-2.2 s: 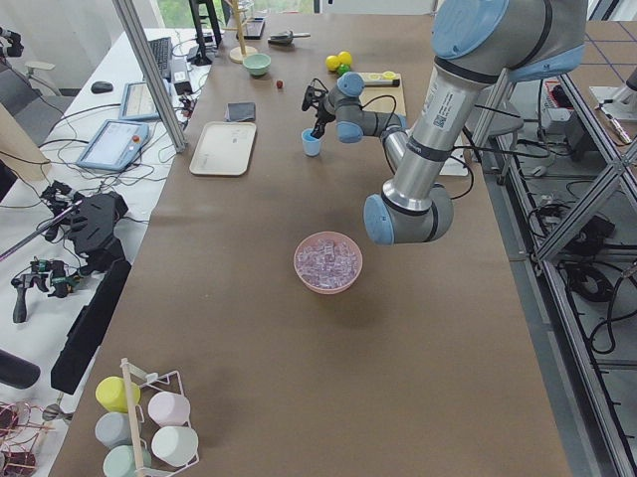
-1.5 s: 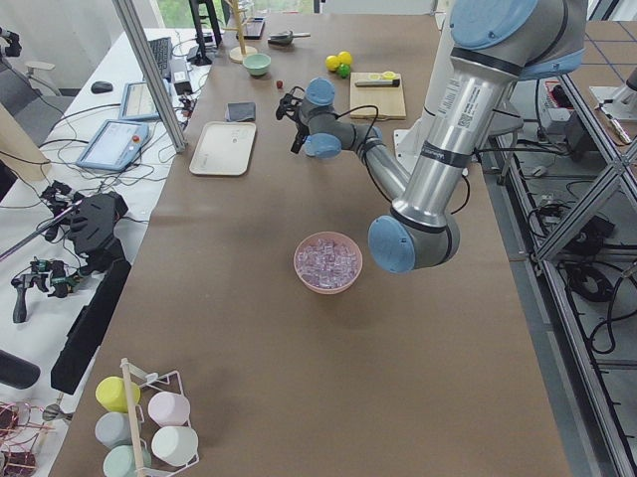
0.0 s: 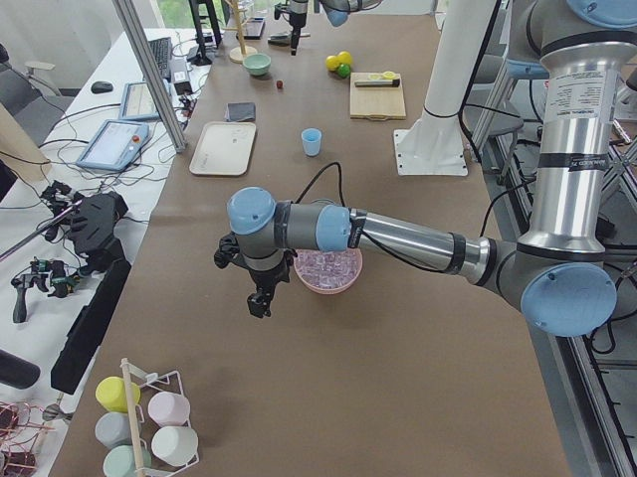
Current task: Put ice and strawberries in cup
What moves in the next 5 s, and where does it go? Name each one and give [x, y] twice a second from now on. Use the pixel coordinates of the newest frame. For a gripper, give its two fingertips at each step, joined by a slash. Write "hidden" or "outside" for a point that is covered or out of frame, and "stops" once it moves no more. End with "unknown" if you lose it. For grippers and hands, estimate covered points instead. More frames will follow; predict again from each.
small red strawberry: [280, 84] [280, 84] [280, 84] [280, 84] [280, 84] [280, 85] [279, 87] [279, 88] [292, 104] [310, 125] hidden
robot's left gripper: [267, 314]/[285, 283] [282, 329]/[300, 298] [284, 331]/[301, 300] [284, 332]/[302, 301] [284, 332]/[302, 301] [284, 333]/[302, 302] [284, 333]/[302, 302] [284, 333]/[302, 302] [284, 333]/[301, 302] [285, 334]/[303, 303] [288, 337]/[306, 306]
robot's right gripper: [295, 57]/[297, 47] [285, 81]/[287, 70] [279, 89]/[281, 78] [280, 90]/[282, 80] [281, 90]/[282, 83] [280, 90]/[282, 83] [276, 86]/[277, 83] [274, 88]/[275, 84] [292, 109]/[293, 105] [312, 130]/[313, 125] [318, 136]/[320, 131]

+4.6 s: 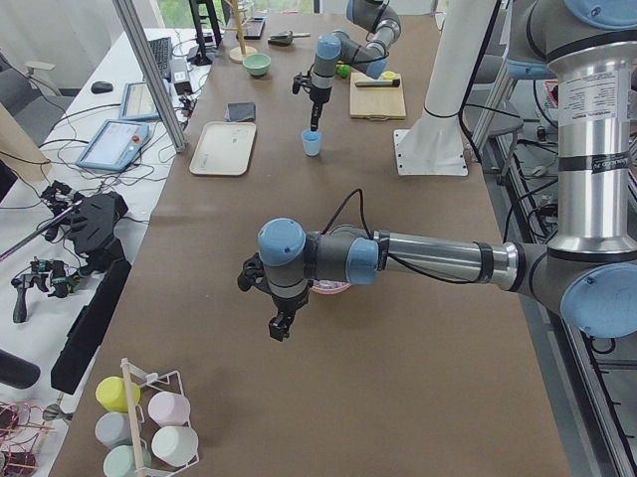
robot's left gripper: [285, 334]/[303, 303] [289, 338]/[307, 307] [291, 341]/[309, 310] [292, 344]/[310, 312] [305, 353]/[320, 320] [314, 357]/[326, 323] stops
robot's right gripper: [314, 132]/[315, 127] [318, 136]/[320, 131] [315, 136]/[318, 125] [306, 124]/[311, 113] [292, 87]/[297, 77] [293, 48]/[292, 37] [313, 17]/[309, 7] [328, 7]/outside stops

